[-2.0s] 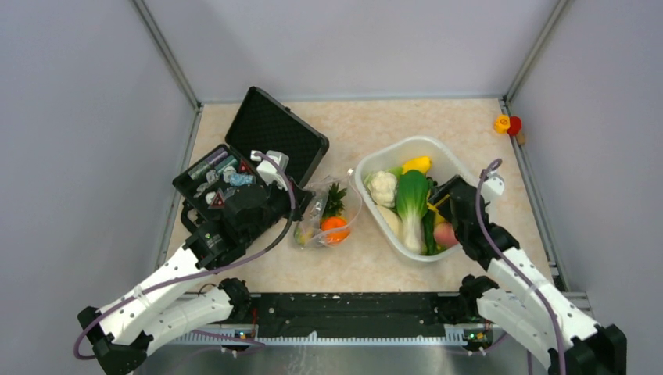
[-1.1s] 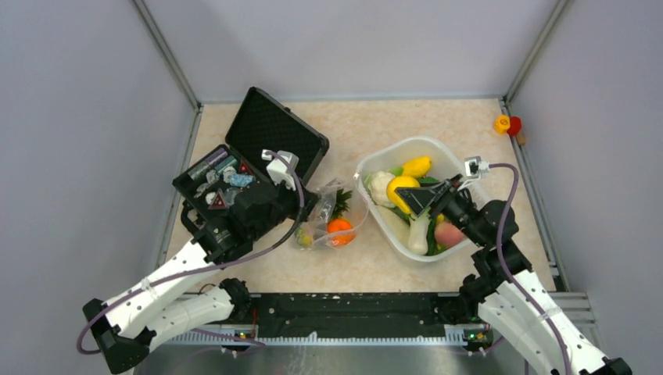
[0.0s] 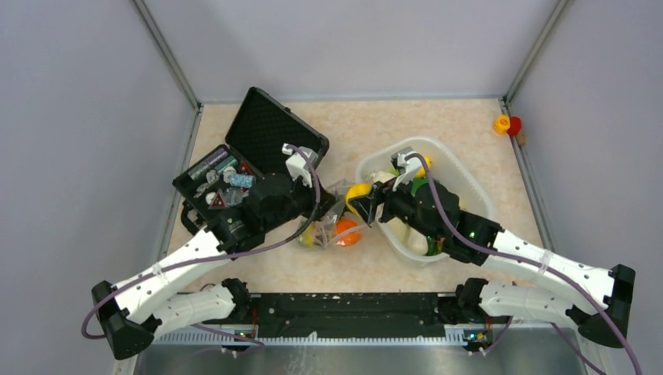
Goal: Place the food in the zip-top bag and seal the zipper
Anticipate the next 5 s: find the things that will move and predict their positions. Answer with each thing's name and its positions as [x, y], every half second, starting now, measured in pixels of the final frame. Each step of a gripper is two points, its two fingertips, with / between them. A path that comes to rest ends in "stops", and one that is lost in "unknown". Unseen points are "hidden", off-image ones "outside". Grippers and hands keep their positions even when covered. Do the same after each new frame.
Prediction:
clear zip-top bag: [334, 216] [332, 216] [326, 218] [308, 216] [311, 215] [318, 215] [318, 216] [315, 217] [313, 214] [314, 218] [319, 218]
yellow pear: [360, 198] [358, 205] [347, 220] [318, 216] [321, 214] [329, 212] [323, 212] [315, 213] [320, 224] [315, 240] [319, 239]
orange fruit: [347, 232] [346, 230] [338, 234] [318, 233] [319, 234] [326, 235] [322, 236] [312, 236] [303, 233] stops
small toy pineapple: [343, 213] [340, 211] [334, 210] [313, 209] [313, 208] [318, 207] [315, 209] [312, 212] [316, 213] stops
robot's left gripper: [338, 198]/[338, 198] [336, 197]/[336, 197] [325, 195]/[325, 195] [287, 189]/[287, 189] [312, 185]/[312, 185] [309, 187]/[309, 187] [306, 188]/[306, 188] [287, 189]/[287, 189] [293, 191]/[293, 191] [300, 191]/[300, 191] [308, 190]/[308, 190]
robot's right gripper: [351, 198]/[370, 189] [349, 203]/[367, 189] [349, 204]/[359, 193] [362, 200]/[373, 191] [360, 205]/[378, 195] [347, 199]/[348, 198] [342, 182]/[343, 181] [320, 193]/[320, 193] [330, 191]/[332, 189] [366, 186]/[383, 176] [438, 193]/[456, 196]

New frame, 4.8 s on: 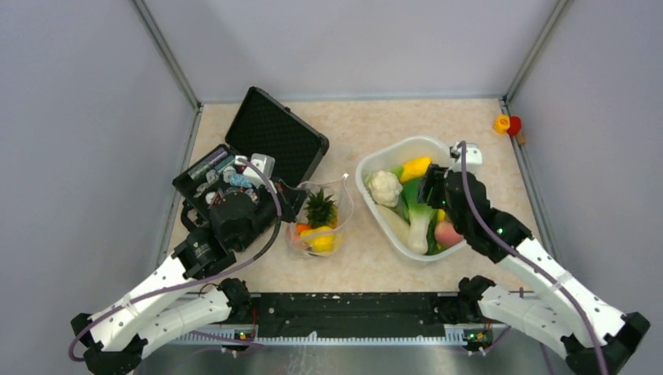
pink peach: [449, 234] [449, 234] [449, 235] [449, 237] [443, 230] [417, 207] [384, 211] [348, 212] [333, 211] [328, 217] [325, 218]
robot's right gripper: [420, 181]/[440, 183] [431, 203]/[457, 209] [433, 218]/[462, 227] [433, 220]/[464, 230] [435, 221]/[454, 225] [413, 193]/[428, 198] [396, 184]/[403, 179] [332, 215]/[341, 200] [324, 202]/[339, 186] [332, 204]/[348, 184] [349, 201]/[367, 190]

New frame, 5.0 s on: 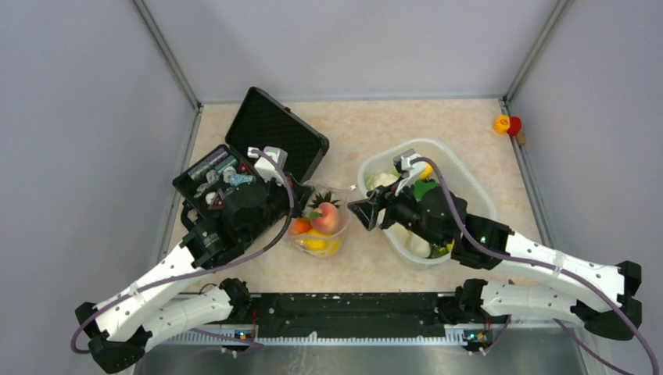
clear zip-top bag: [319, 221] [320, 221] [325, 230] [329, 227] [335, 225] [308, 221] stops
yellow pear: [315, 240] [316, 241] [331, 253] [324, 250] [340, 248] [307, 240] [317, 238] stops
orange fruit: [300, 228] [302, 229] [308, 251] [310, 246] [357, 225] [286, 240] [297, 242] stops
small toy pineapple: [323, 214] [323, 214] [326, 228] [335, 223] [333, 222] [305, 220] stops
robot's left gripper: [313, 187]/[313, 187] [316, 190]/[316, 190] [317, 201]/[317, 201] [316, 189]/[316, 189] [315, 190]/[315, 190] [314, 190]/[314, 190] [317, 189]/[317, 189] [312, 190]/[312, 190] stops
robot's right gripper: [349, 203]/[366, 193] [349, 207]/[350, 207] [358, 193]/[359, 193] [354, 202]/[355, 202] [352, 196]/[353, 196] [348, 189]/[351, 188] [381, 186]/[398, 182] [409, 186]/[425, 188] [422, 169]/[438, 177] [423, 166]/[437, 176] [422, 166]/[427, 170]

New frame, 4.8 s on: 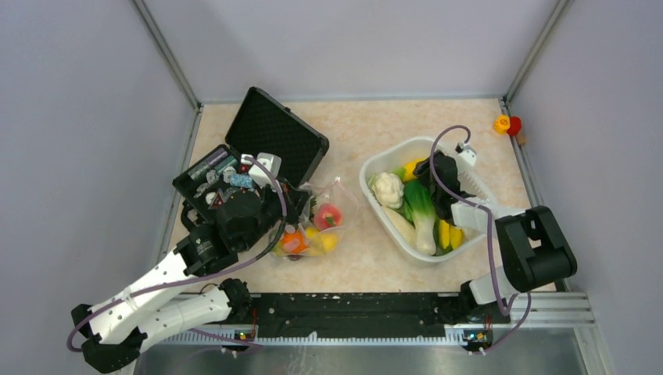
pink peach: [327, 216] [327, 216] [327, 217] [330, 218] [333, 219] [332, 218] [324, 217] [315, 218] [313, 223] [312, 221] [322, 215]
oblong yellow mango: [418, 169] [427, 161] [424, 162] [405, 177] [404, 184] [425, 185] [442, 197] [453, 208] [450, 214] [450, 214] hidden
robot's left gripper: [310, 191]/[310, 191] [309, 191]/[309, 191] [310, 192]/[310, 192] [313, 192]/[313, 192] [317, 192]/[317, 192] [317, 192]/[317, 192] [314, 191]/[314, 191] [293, 183]/[293, 183] [295, 187]/[295, 187] stops
robot's right gripper: [420, 164]/[429, 172] [430, 156]/[436, 160] [440, 159]/[445, 162] [414, 176]/[418, 175] [413, 179]/[418, 178] [436, 182]/[441, 186] [452, 189]/[459, 195] [421, 178]/[437, 183] [399, 182]/[412, 181] [344, 210]/[357, 198] [347, 200]/[348, 200]

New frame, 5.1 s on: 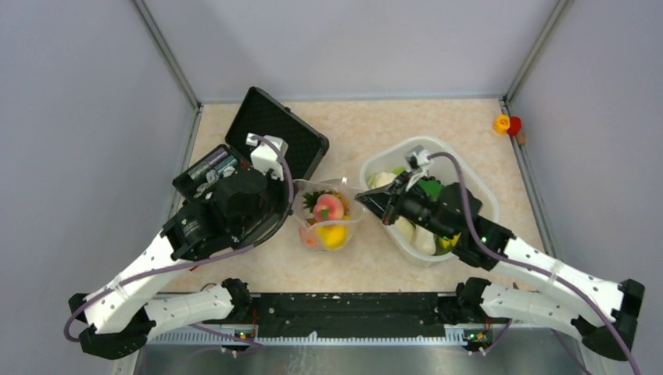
clear zip-top bag: [327, 215] [297, 223] [294, 221] [300, 221] stops
yellow pear: [331, 234] [297, 251] [300, 247] [303, 247] stops
pink peach: [328, 209] [305, 225] [306, 220] [312, 220] [316, 221] [317, 221] [317, 221] [317, 221] [318, 223] [317, 224] hidden
white cauliflower: [386, 189] [386, 189] [386, 189] [386, 189] [386, 189] [386, 185] [398, 169] [394, 171] [356, 192] [322, 196] [314, 209]
orange fruit: [309, 237] [281, 243] [277, 244] [280, 245] stops
small toy pineapple: [318, 208] [291, 219] [288, 219] [294, 219] [298, 220] [298, 221] [298, 221] [298, 221] [299, 221] [298, 221] hidden
robot's left gripper: [297, 185]/[297, 185] [267, 188]/[267, 188] [277, 191]/[277, 191] [288, 189]/[288, 189] [295, 189]/[295, 189] stops
robot's right gripper: [356, 195]/[356, 195] [305, 207]/[305, 206] [329, 198]/[339, 192] [389, 169]/[414, 165] [388, 188]/[410, 185] [379, 188]/[398, 184] [398, 169]/[404, 168] [400, 176]/[406, 173] [366, 197]/[368, 191] [328, 203]/[333, 196] [322, 219]/[327, 209]

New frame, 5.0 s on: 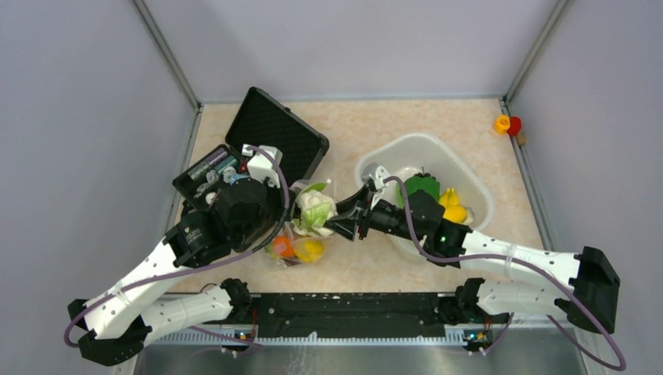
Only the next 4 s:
white cauliflower: [314, 210] [309, 216] [307, 217] [306, 216] [303, 215] [303, 212] [299, 217] [300, 225] [299, 223]
robot's right gripper: [322, 219]/[326, 210] [317, 228]/[321, 217] [305, 233]/[314, 215] [302, 233]/[319, 208] [310, 231]/[322, 212] [295, 221]/[308, 205] [283, 227]/[298, 205] [300, 219]/[311, 199] [301, 229]/[304, 224]

